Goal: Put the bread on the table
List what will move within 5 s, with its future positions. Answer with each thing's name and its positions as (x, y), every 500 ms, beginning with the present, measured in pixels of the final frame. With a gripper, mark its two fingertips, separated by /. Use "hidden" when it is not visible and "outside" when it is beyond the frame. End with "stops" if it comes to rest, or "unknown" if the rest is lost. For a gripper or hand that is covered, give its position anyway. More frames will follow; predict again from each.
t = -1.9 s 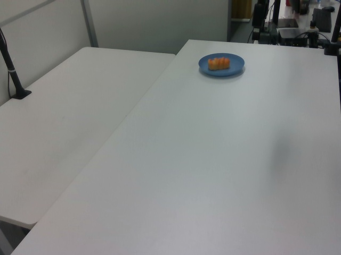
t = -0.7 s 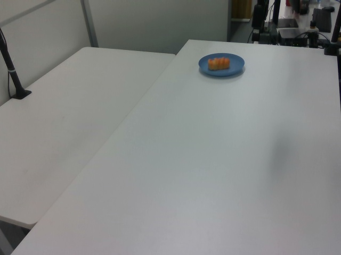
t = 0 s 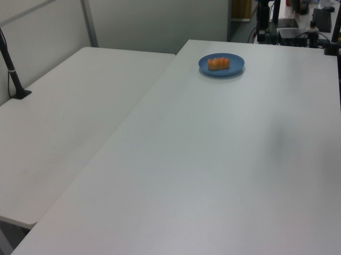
golden bread roll: (219, 64) (219, 64) (219, 64) (219, 64) (219, 64) (219, 64) (219, 64) (219, 64) (218, 64) (218, 57) (220, 43)
gripper: (259, 34)/(261, 41) (246, 28)/(249, 36) (234, 25)/(235, 35) (228, 31)/(227, 42) (224, 40)/(222, 52) (222, 48)/(219, 60) (225, 53)/(222, 65) (224, 58)/(221, 68) (222, 61)/(220, 67) (221, 58)/(220, 62) (222, 42)/(221, 46)

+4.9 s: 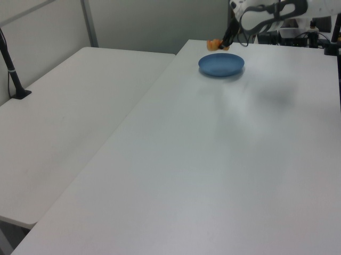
golden bread roll: (218, 45) (233, 34) (253, 28) (275, 36) (292, 51) (294, 62) (284, 72) stops
gripper: (221, 45)/(220, 48) (234, 33)/(232, 36) (260, 26)/(258, 28) (279, 34)/(277, 37) (297, 49)/(295, 52) (297, 59)/(296, 63) (288, 70)/(286, 74) (292, 67)/(288, 79) (294, 59)/(289, 72) (288, 37)/(279, 48) (271, 17)/(260, 24)

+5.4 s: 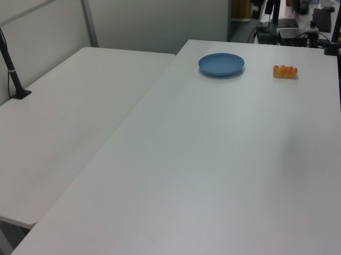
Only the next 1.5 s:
gripper: (268, 14)/(256, 19) (269, 29)/(260, 35) (266, 31)/(261, 38) (260, 22)/(255, 31)

